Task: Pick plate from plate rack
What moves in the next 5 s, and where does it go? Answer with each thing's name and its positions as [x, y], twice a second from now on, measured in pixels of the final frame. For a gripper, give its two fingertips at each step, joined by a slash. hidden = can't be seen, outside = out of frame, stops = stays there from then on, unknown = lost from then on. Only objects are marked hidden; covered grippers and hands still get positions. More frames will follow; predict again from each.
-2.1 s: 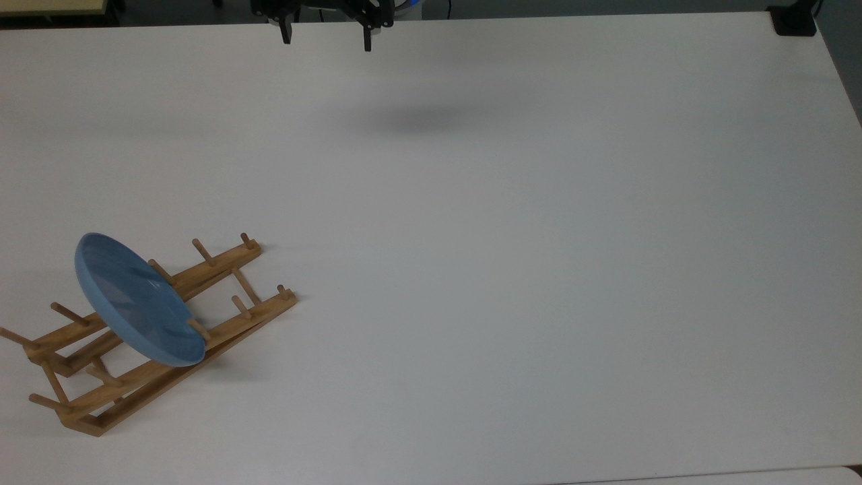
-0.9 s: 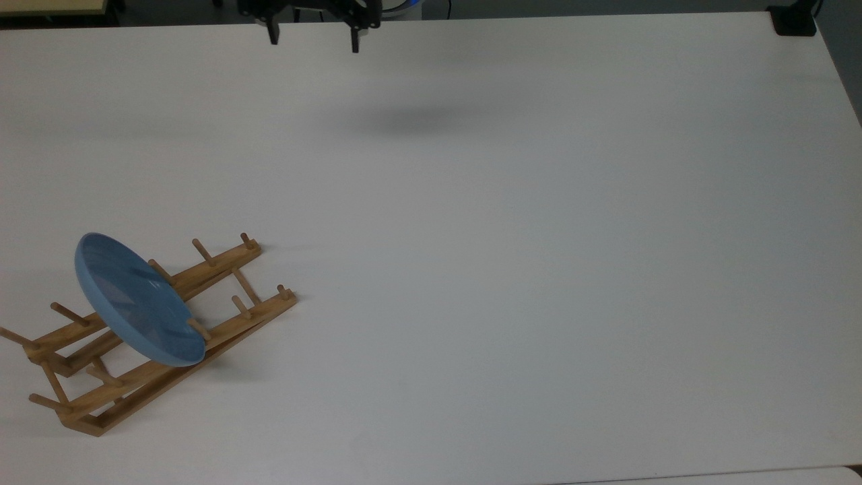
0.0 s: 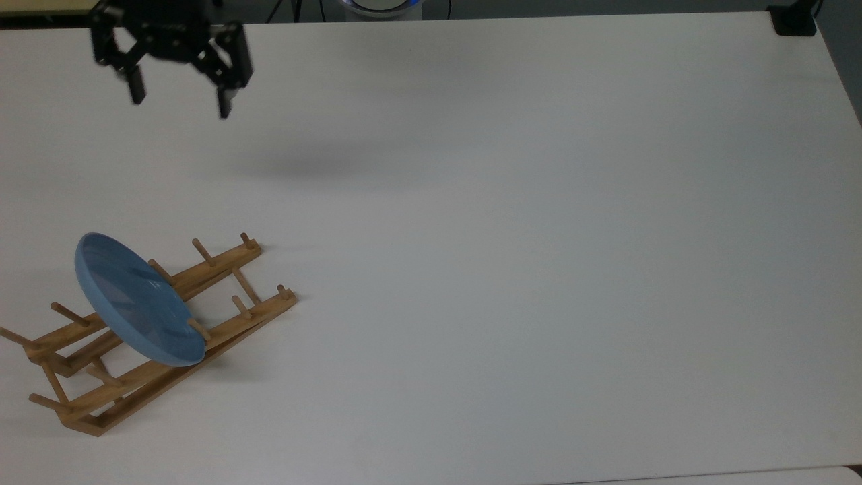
gripper: [139, 104]/[218, 119] [69, 147]/[151, 164] [85, 229]/[133, 238] [68, 236]/[100, 243] [49, 229]/[90, 239] [39, 225]/[74, 234] [37, 228]/[68, 235] [37, 234]/[64, 240] stops

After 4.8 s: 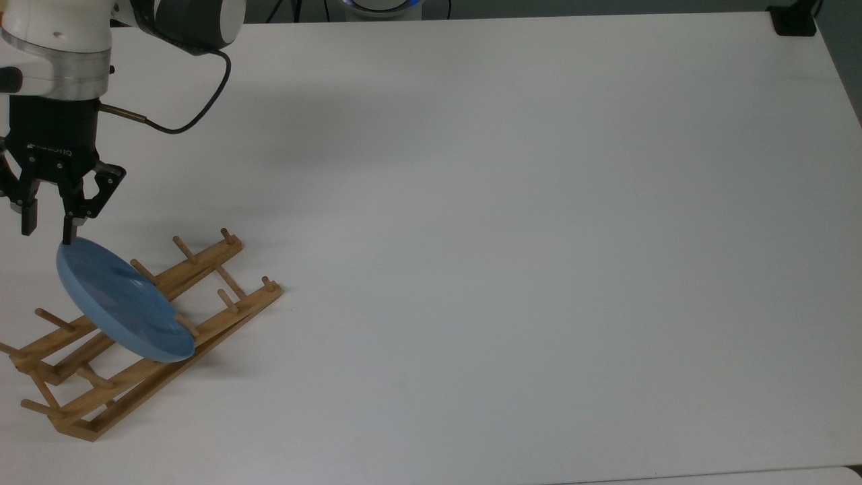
blue plate: [125, 299] [125, 299] [125, 299] [125, 299] [125, 299] [125, 299] [124, 300] [125, 289] [107, 272] [104, 264] [207, 243]
gripper: [30, 232]/[67, 240] [37, 236]/[74, 244] [47, 241]/[78, 248] [60, 249]/[79, 253] [57, 248]/[77, 253] [55, 247]/[74, 251] [57, 247]/[65, 249] [50, 242]/[56, 243] [29, 227]/[35, 229] [17, 208]/[23, 210] [134, 206]/[139, 207]

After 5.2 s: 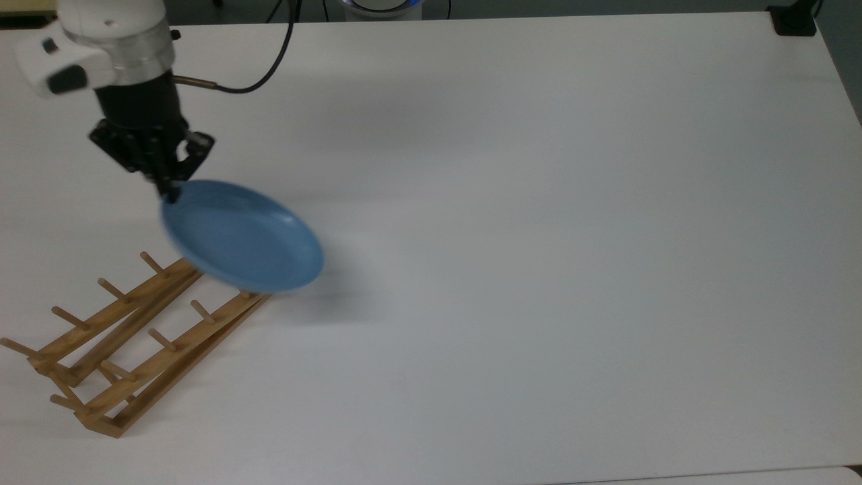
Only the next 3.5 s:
blue plate: [242, 236] [310, 148] [327, 112] [325, 118] [332, 128] stops
gripper: [166, 199]/[171, 200] [242, 149]/[246, 147] [268, 141]/[270, 139] [274, 149]/[276, 147] [278, 154]/[285, 148] [226, 157]/[275, 134] [195, 82]/[271, 85] [233, 40]/[311, 49]

